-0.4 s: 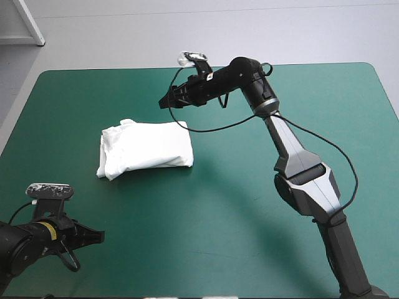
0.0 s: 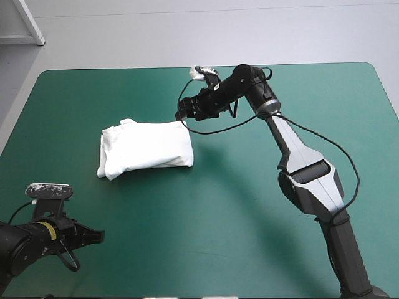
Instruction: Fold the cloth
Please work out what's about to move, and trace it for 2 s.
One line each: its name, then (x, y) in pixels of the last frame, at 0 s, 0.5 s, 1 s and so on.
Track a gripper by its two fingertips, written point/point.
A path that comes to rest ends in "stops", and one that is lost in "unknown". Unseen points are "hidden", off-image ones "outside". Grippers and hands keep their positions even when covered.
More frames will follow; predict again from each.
white folded cloth: (145, 147) (146, 148) (151, 147) (211, 121) (263, 109)
right gripper: (176, 115)/(181, 125) (173, 128)/(176, 136) (172, 138)/(174, 144) (223, 108)/(225, 114) (274, 102)/(277, 107)

